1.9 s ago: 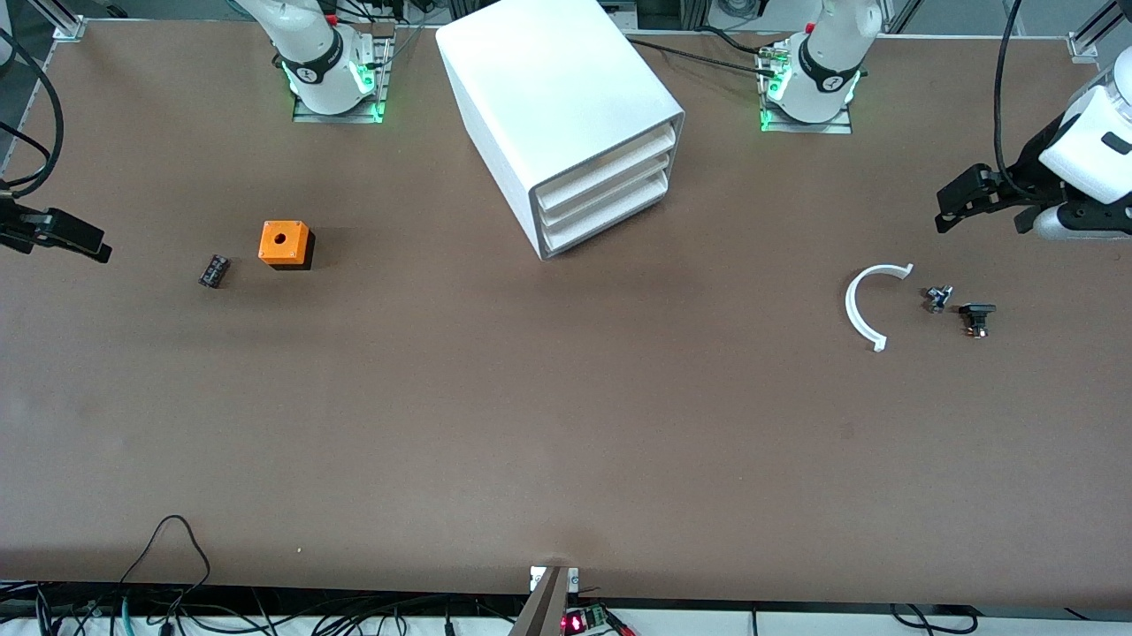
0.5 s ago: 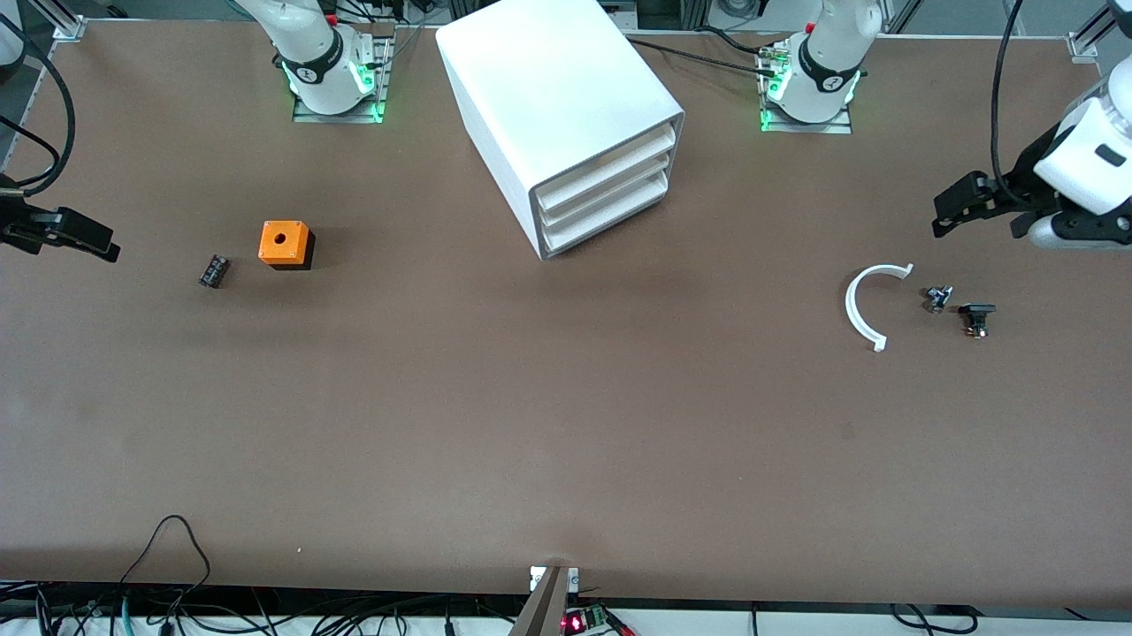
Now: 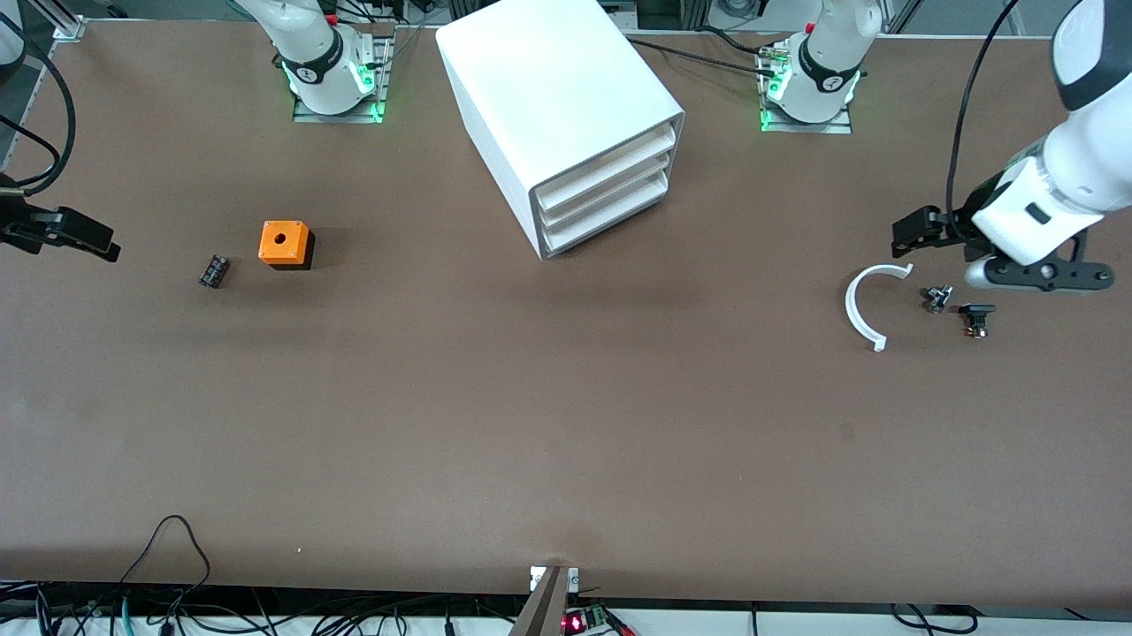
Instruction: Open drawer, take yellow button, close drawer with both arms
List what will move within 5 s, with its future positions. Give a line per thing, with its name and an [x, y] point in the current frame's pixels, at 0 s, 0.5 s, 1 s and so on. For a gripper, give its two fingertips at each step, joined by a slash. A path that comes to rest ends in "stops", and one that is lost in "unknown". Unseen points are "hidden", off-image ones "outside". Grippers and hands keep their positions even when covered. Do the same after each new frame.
white drawer: [575, 118] [575, 118] [575, 118] [575, 118] [575, 118] [575, 118] [576, 120] [609, 167] [635, 205] stops
yellow button with black body: hidden hidden hidden hidden hidden hidden hidden [611, 191] [637, 230] stops
robot's left gripper: [895, 251]/[961, 255] [820, 215]/[872, 225] [726, 220]/[757, 232] [667, 208]/[692, 222] [642, 172]/[668, 186] [621, 160]/[648, 174] [622, 163]/[632, 169] [662, 212]/[668, 216] [699, 252]/[712, 261] [799, 251]/[845, 271] [866, 195]/[932, 209]
robot's right gripper: [40, 247]/[112, 255] [42, 245]/[113, 253] [42, 245]/[114, 252] [43, 244]/[115, 252] [43, 244]/[115, 252] [43, 244]/[114, 252] [43, 244]/[114, 252] [43, 244]/[114, 252] [111, 263]/[181, 263] [269, 285]/[336, 266] [467, 277]/[520, 238]

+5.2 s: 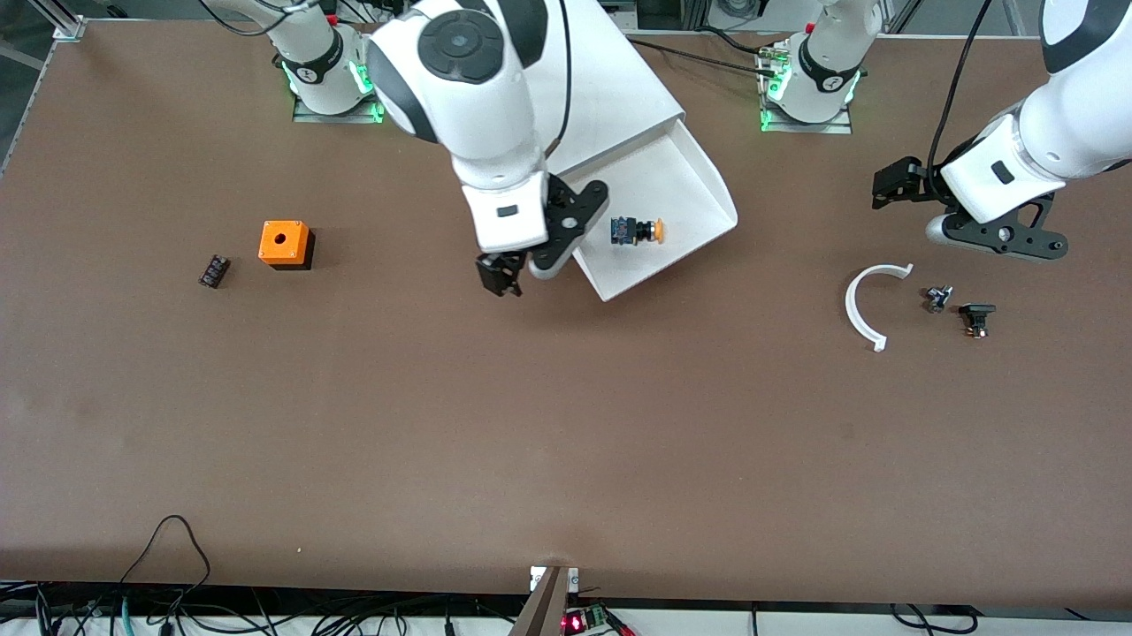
yellow button with black body: [637, 230] [637, 230] [637, 230] [637, 230] [637, 230] [637, 230] [637, 230] [610, 245] [530, 291] [449, 337] [328, 367]
robot's left gripper: [877, 202]/[943, 215] [906, 222]/[972, 236] [938, 228]/[1007, 239] [950, 239]/[1023, 246] [950, 247]/[1023, 246] [946, 251]/[1018, 245] [941, 254]/[1011, 246] [936, 253]/[1006, 245] [937, 252]/[1007, 243] [903, 256]/[970, 247] [797, 295]/[848, 277]
robot's right gripper: [513, 291]/[553, 244] [572, 261]/[598, 211] [601, 243]/[620, 194] [612, 231]/[627, 182] [609, 241]/[618, 193] [613, 251]/[622, 203] [616, 256]/[624, 212] [619, 248]/[622, 227] [610, 248]/[618, 226] [455, 320]/[481, 305] [287, 354]/[315, 352]

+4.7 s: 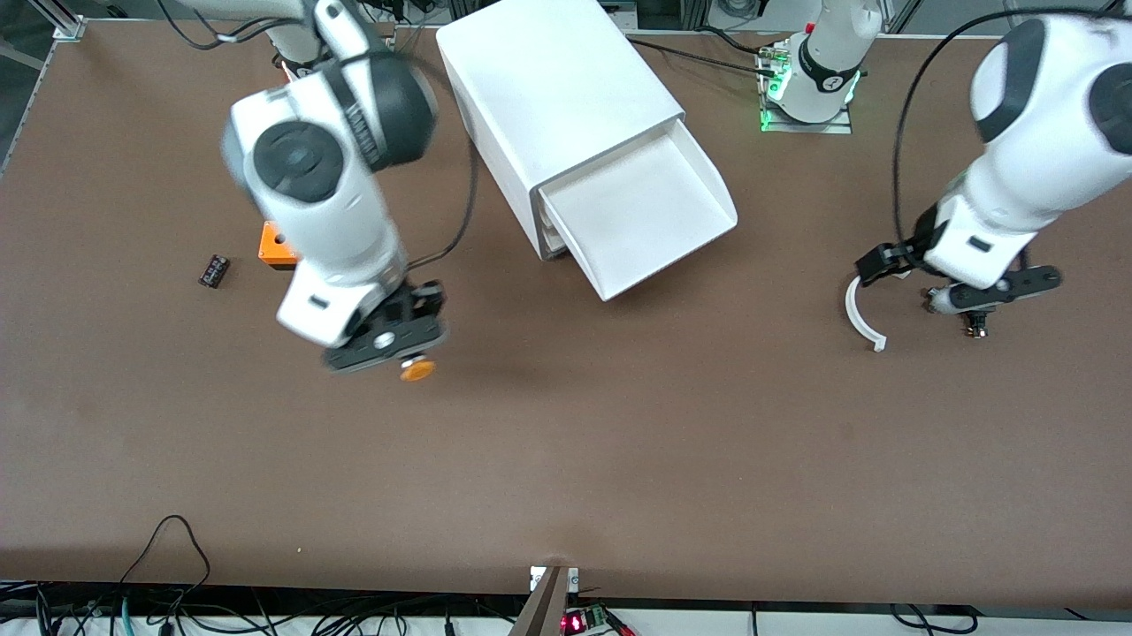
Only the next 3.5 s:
white drawer: [635, 205] [634, 203] [622, 186] [593, 144] [575, 118] stops
yellow button with black body: [414, 357] [280, 371] [256, 359] [264, 345] [269, 336] stops
robot's left gripper: [861, 281]/[920, 268] [748, 293]/[793, 272] [665, 243]/[711, 225] [622, 196]/[668, 182] [619, 192]/[665, 178] [696, 248]/[745, 238] [845, 243]/[905, 249] [914, 202]/[988, 214]
robot's right gripper: [381, 343]/[409, 335] [257, 345]/[284, 345] [251, 341]/[274, 342] [263, 324]/[283, 326] [243, 324]/[277, 327] [185, 309]/[242, 320] [151, 298]/[217, 312] [56, 275]/[129, 288]

